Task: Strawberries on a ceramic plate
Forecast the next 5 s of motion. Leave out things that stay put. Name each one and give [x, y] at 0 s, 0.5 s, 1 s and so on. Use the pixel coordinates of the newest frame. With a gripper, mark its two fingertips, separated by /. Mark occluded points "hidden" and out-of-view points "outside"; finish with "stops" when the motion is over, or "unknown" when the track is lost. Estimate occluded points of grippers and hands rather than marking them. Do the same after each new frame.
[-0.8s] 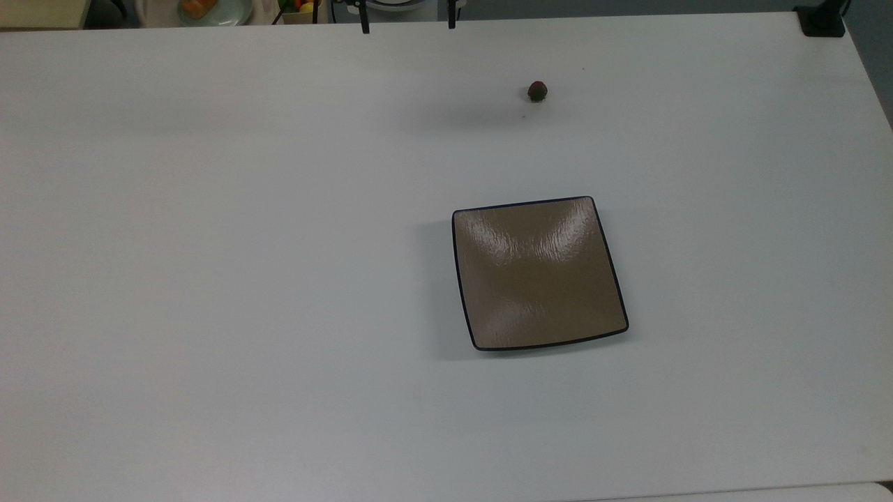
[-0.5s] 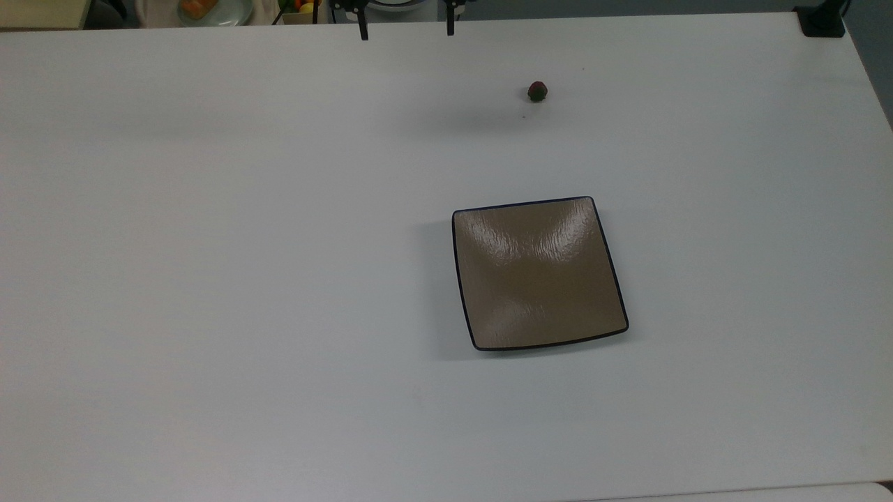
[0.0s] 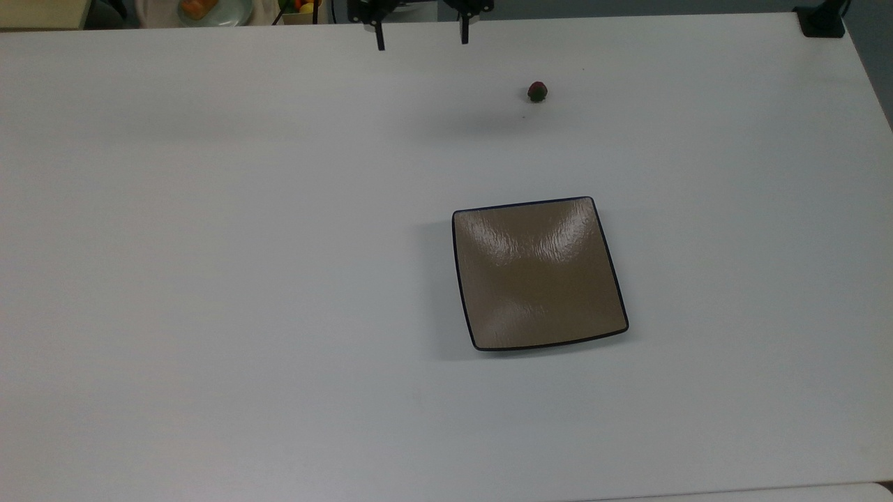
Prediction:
red strawberry with green top: [537, 91] [537, 91] [537, 91] [537, 91] [537, 91] [537, 91] [537, 91] [540, 90] [547, 94] [555, 99] [564, 105]
black two-finger gripper: [381, 50]/[465, 43] [428, 49]/[503, 37] [471, 49]/[536, 30] [496, 50]/[552, 24] [504, 72]/[558, 48] [515, 88]/[566, 67] [522, 96]/[568, 76] [529, 98]/[559, 83] [536, 98]/[554, 89] [544, 100]/[560, 92] [553, 105]/[569, 97]

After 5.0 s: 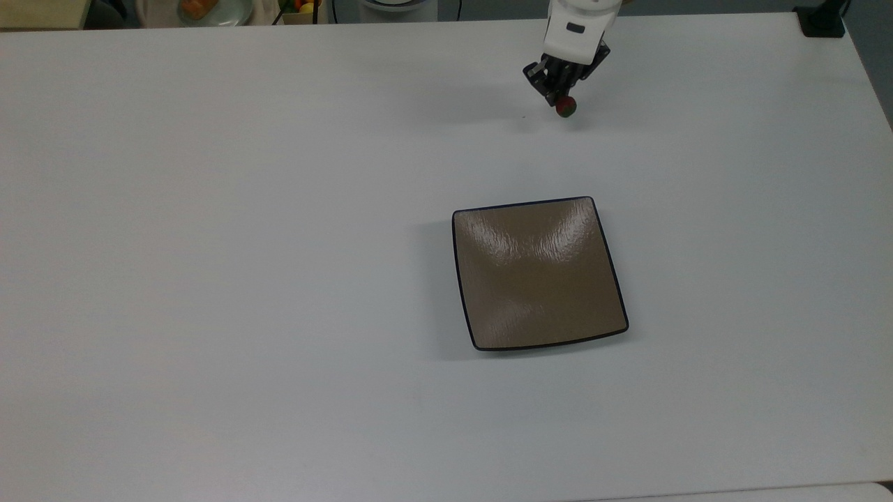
red strawberry with green top: [565, 106] [564, 119] [553, 172] [550, 230] [554, 269] [544, 275] [533, 270] stops
black two-finger gripper: [554, 106]/[571, 98] [551, 119]/[571, 111] [541, 170]/[561, 163] [540, 228]/[559, 221] [544, 268]/[564, 262] [534, 282]/[571, 273] [520, 263]/[583, 248] [486, 166]/[563, 151] [401, 48]/[488, 43] [379, 14]/[469, 12] [382, 13]/[472, 10]

